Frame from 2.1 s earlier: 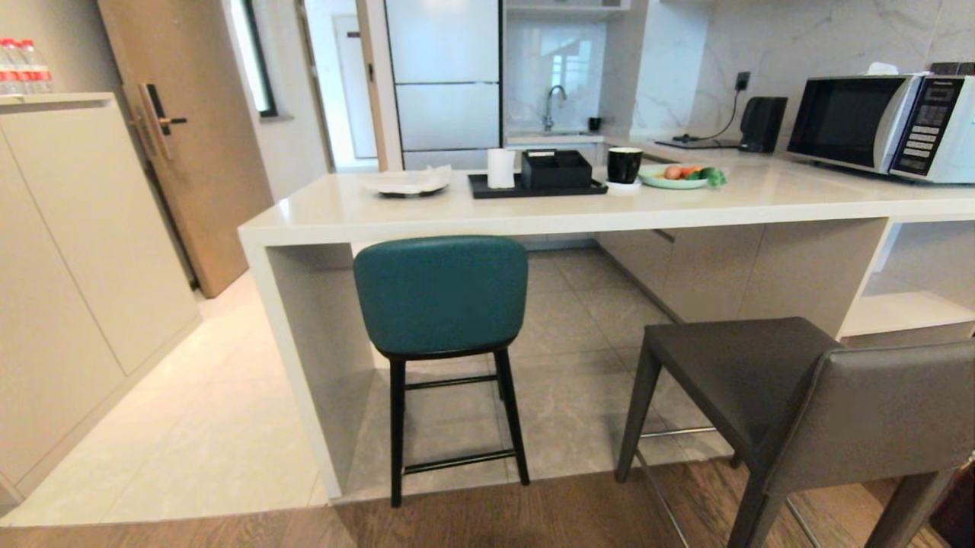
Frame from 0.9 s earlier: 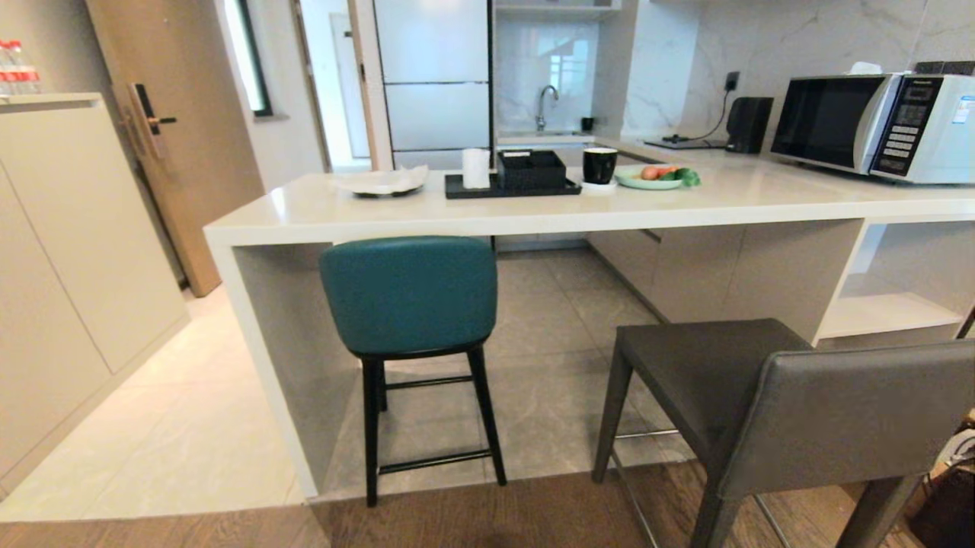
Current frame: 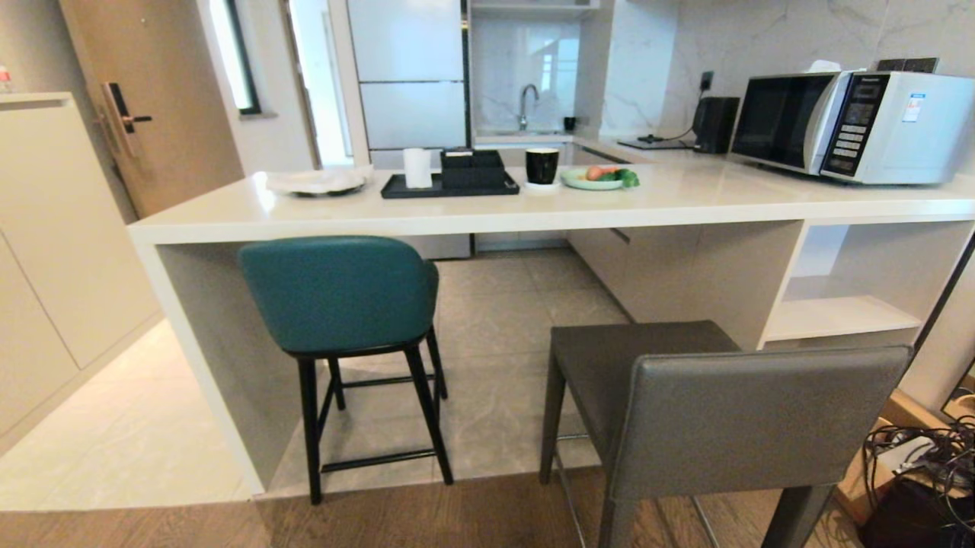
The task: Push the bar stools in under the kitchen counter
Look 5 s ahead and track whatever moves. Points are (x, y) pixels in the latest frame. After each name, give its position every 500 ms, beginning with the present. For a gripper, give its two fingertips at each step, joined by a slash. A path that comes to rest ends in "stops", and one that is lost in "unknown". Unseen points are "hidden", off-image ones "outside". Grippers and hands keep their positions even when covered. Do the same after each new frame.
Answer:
grey leather bar stool: (716, 426) (666, 428) (610, 428) (549, 429) (536, 429) stops
robot's left gripper: outside outside outside outside outside outside outside (174, 367)/(177, 367) (357, 355)/(359, 356) (411, 375)/(413, 376) (410, 376)/(412, 377)
robot's right gripper: outside outside outside outside outside outside outside (936, 359)/(938, 360) (783, 344)/(785, 345) (704, 374)/(705, 374) (683, 358)/(684, 358)

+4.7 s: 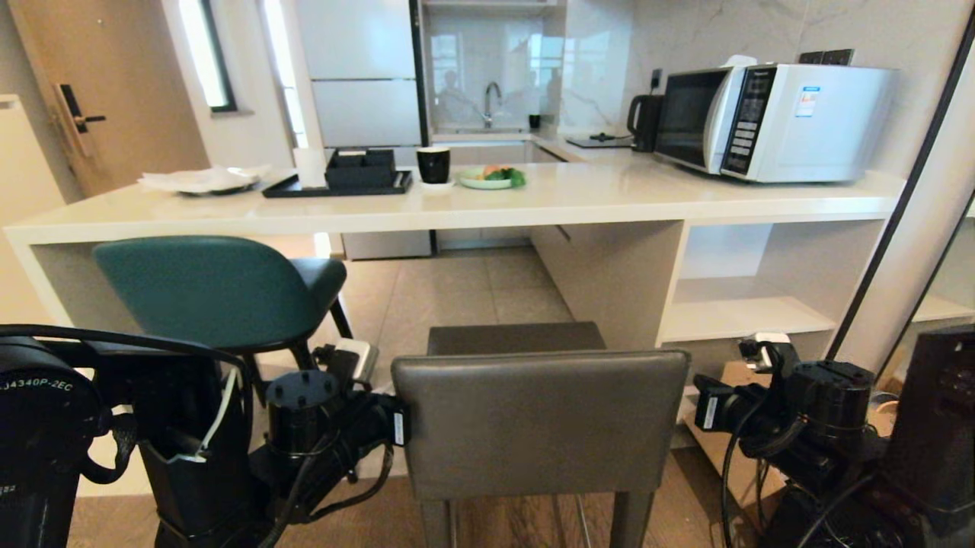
grey leather bar stool: (538, 428) (532, 423) (527, 420) (522, 416) (517, 413) (514, 414) (524, 409) (528, 406) (523, 408) (513, 409) (510, 409)
robot's left gripper: (410, 377)/(412, 377) (410, 376)/(412, 376) (418, 365)/(420, 365) (415, 369)/(417, 369) (406, 358)/(408, 358) (404, 354)/(406, 354) (432, 347)/(434, 348) (435, 341)/(436, 342) (416, 344)/(418, 345) (400, 342)/(402, 342) (402, 345)/(404, 345)
robot's right gripper: (694, 372)/(695, 372) (669, 350)/(670, 350) (654, 345)/(655, 345) (629, 329)/(630, 329) (627, 325)/(628, 325) (627, 324)/(628, 323) (630, 328)/(631, 328) (635, 331)/(636, 330) (643, 337)/(644, 337) (621, 342)/(622, 342) (619, 342)/(620, 342)

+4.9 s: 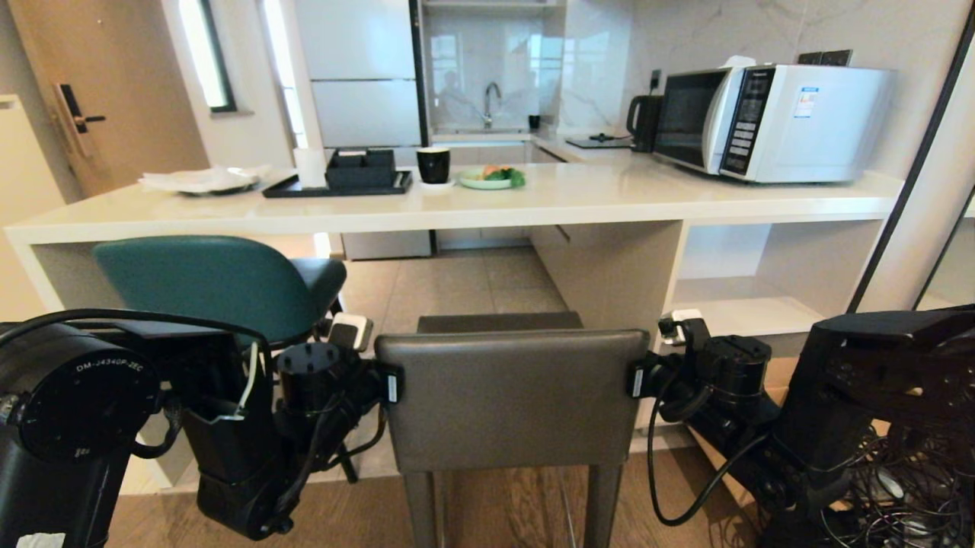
robot's left gripper: (401, 343)/(403, 343) (402, 348)/(403, 348) (402, 347)/(404, 348) (401, 346)/(403, 347) (400, 346)/(402, 346) (401, 349)/(402, 349) (364, 342)/(367, 343) (292, 360)/(294, 360) (180, 337)/(183, 337) outside outside
robot's right gripper: (620, 342)/(621, 341) (617, 343)/(618, 343) (616, 344)/(617, 344) (616, 343)/(617, 343) (616, 342)/(617, 342) (619, 341)/(620, 341) (645, 330)/(646, 330) (708, 338)/(709, 338) (882, 306)/(883, 305) outside outside

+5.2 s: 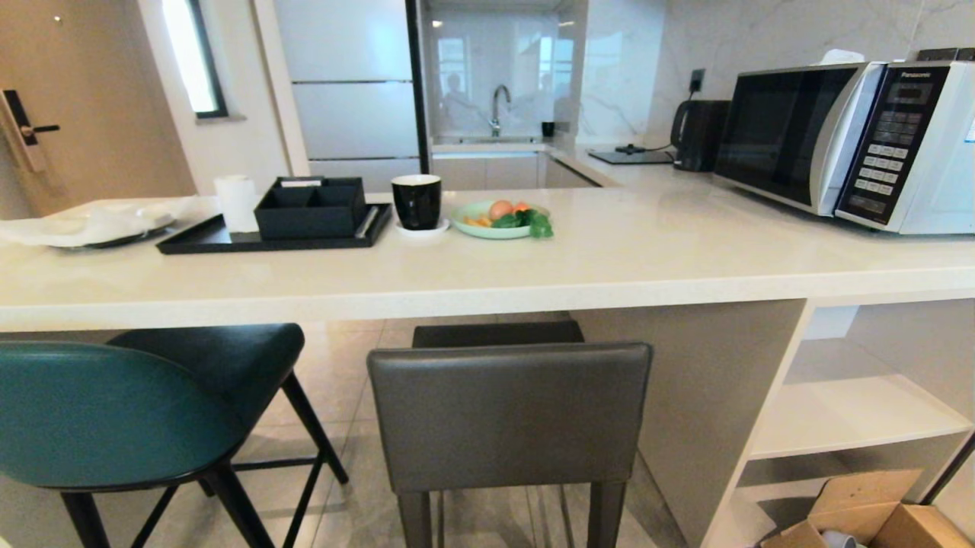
grey leather bar stool: (509, 422) (509, 422) (509, 422) (509, 422) (507, 407) (505, 391) (502, 377) (507, 374) (540, 374) (589, 374) (615, 373)

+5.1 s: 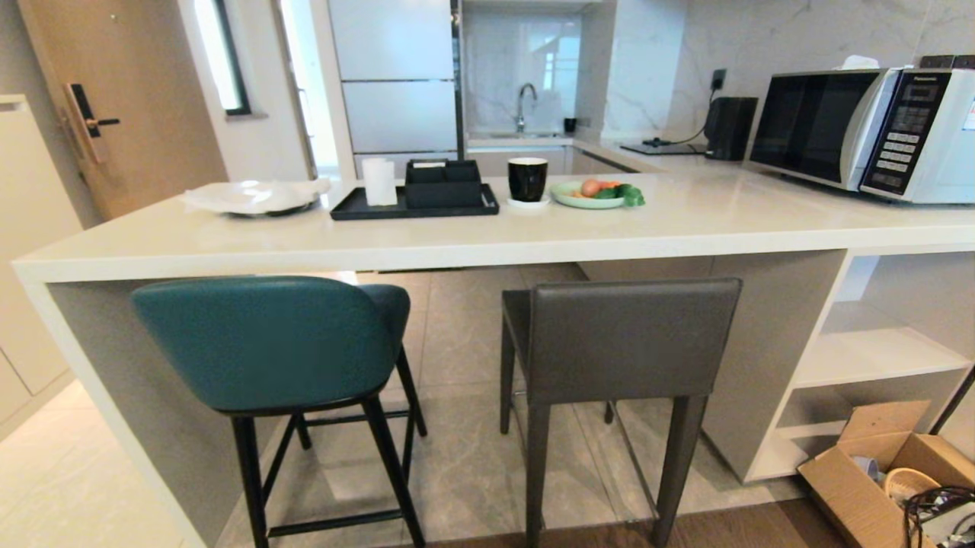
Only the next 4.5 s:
grey leather bar stool: (619, 373) (619, 373) (621, 364) (624, 355) (626, 346) stops

